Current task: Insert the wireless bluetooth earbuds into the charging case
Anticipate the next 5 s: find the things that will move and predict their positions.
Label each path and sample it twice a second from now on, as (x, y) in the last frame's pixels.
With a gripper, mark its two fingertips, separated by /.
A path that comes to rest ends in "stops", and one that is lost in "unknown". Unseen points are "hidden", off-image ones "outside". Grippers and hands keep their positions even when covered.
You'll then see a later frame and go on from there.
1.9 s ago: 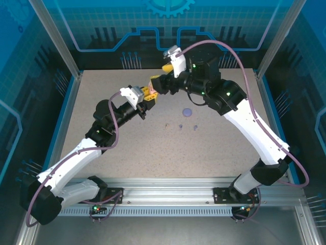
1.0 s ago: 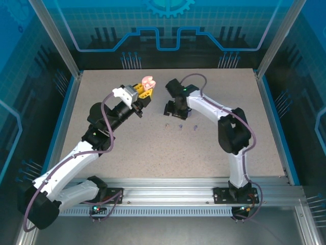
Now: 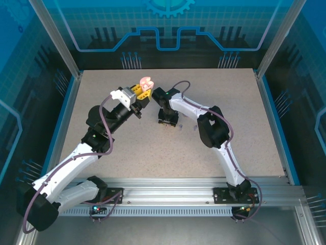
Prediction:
pink earbud: (167, 126) (167, 126) (167, 126) (167, 127) hidden hidden hidden (155, 78) (153, 79) stops
robot's right gripper: (164, 124)/(171, 126) (165, 125)/(170, 126) (166, 126)/(169, 126) (168, 126)/(170, 126) (170, 106)/(172, 107) (178, 77)/(181, 77) (173, 69)/(175, 68) (158, 76)/(160, 75) (156, 76)/(158, 75) (154, 77)/(156, 76) (154, 78)/(156, 77)

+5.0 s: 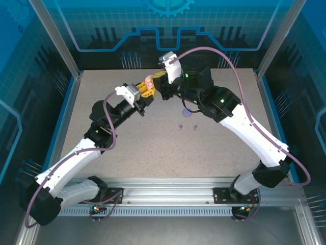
pink charging case: (151, 82) (151, 82) (151, 82) (152, 83) (152, 83) (153, 83) (156, 84) (159, 85) (163, 87) (164, 88) (162, 90)
pink earbud: (152, 79) (153, 79) (154, 79) (152, 80) (152, 81) (154, 82) (157, 83) (160, 84) (165, 85) hidden hidden
robot's left gripper: (151, 85)/(154, 88) (152, 85)/(155, 88) (152, 85)/(155, 88) (152, 85)/(155, 88) (152, 85)/(155, 88) (152, 85)/(155, 88) (152, 85)/(155, 88) (159, 88)/(161, 91) (163, 90)/(165, 93) (163, 89)/(165, 92) (160, 88)/(163, 91)
robot's right gripper: (154, 78)/(156, 77) (155, 78)/(157, 77) (156, 78)/(158, 77) (154, 79)/(156, 78) (154, 80)/(157, 78) (154, 76)/(162, 71) (167, 56)/(179, 53) (156, 68)/(166, 67) (156, 75)/(166, 74) (161, 79)/(170, 78) (168, 80)/(179, 79)

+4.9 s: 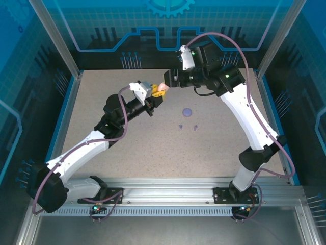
pink charging case: (163, 87) (158, 99) (153, 109) (151, 114) stops
robot's left gripper: (161, 88)/(164, 90) (155, 99)/(158, 99) (154, 113)/(156, 112) (152, 115)/(155, 114) (140, 115)/(149, 112) (129, 104)/(143, 99) (126, 103)/(139, 97) (129, 100)/(143, 96) (132, 106)/(147, 101) (137, 109)/(151, 104) (142, 109)/(156, 104)
robot's right gripper: (165, 79)/(176, 77) (178, 95)/(189, 94) (181, 107)/(192, 106) (182, 109)/(193, 109) (182, 108)/(196, 108) (185, 110)/(204, 111) (182, 107)/(200, 109) (174, 98)/(192, 100) (173, 103)/(190, 104) (177, 105)/(192, 106) (181, 107)/(195, 111)

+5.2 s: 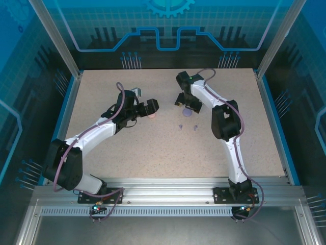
purple charging case: (187, 112) (187, 112) (187, 112) (184, 113) (179, 116) (172, 119) (165, 123) (163, 121) stops
robot's left gripper: (142, 109)/(156, 105) (143, 110)/(157, 105) (138, 108)/(153, 105) (135, 109)/(150, 106) (131, 118)/(146, 111) (135, 132)/(147, 124) (147, 129)/(157, 124) (154, 126)/(160, 124) (158, 123)/(163, 121) (160, 122)/(164, 120) (161, 121)/(163, 120)
robot's right gripper: (181, 107)/(194, 112) (181, 111)/(192, 115) (183, 111)/(191, 115) (183, 112)/(190, 114) (173, 115)/(180, 117) (166, 122)/(172, 126) (162, 121)/(168, 126) (160, 118)/(166, 124) stops

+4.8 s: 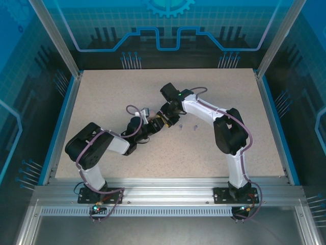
purple charging case: (162, 120) (163, 120) (162, 120) (166, 118) (168, 116) (169, 114) (169, 114) (169, 114) (171, 111) stops
robot's left gripper: (161, 122)/(164, 120) (161, 120)/(163, 119) (161, 122)/(162, 121) (164, 119)/(165, 118) (166, 116)/(167, 116) (168, 114)/(169, 114) (167, 114)/(168, 114) (168, 114)/(169, 114) (169, 111)/(170, 111) stops
robot's right gripper: (160, 118)/(165, 124) (161, 117)/(166, 123) (162, 108)/(170, 118) (182, 102)/(192, 110) (176, 113)/(184, 116) (172, 114)/(180, 116) (176, 114)/(182, 117) (179, 117)/(184, 118) (178, 113)/(181, 114) (175, 112)/(179, 113) (174, 113)/(177, 113)

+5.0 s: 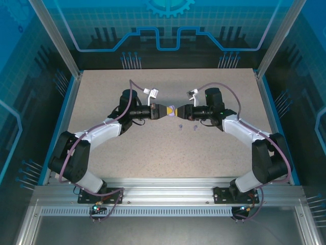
purple charging case: (171, 111) (170, 110) (172, 109) (175, 110) (177, 105) (178, 96) (178, 96) (175, 102) (173, 106) stops
robot's left gripper: (170, 111)/(171, 111) (169, 110)/(171, 110) (167, 110)/(172, 110) (149, 102)/(161, 101) (139, 96)/(154, 98) (139, 81)/(155, 85) (153, 91)/(165, 96) (164, 102)/(169, 105) (166, 105)/(170, 107) (167, 106)/(171, 108) (169, 108)/(171, 109)
robot's right gripper: (174, 113)/(177, 113) (172, 111)/(173, 112) (173, 111)/(174, 111) (180, 114)/(180, 114) (181, 107)/(181, 107) (183, 97)/(183, 97) (182, 95)/(182, 95) (178, 101)/(179, 101) (176, 105)/(176, 105) stops

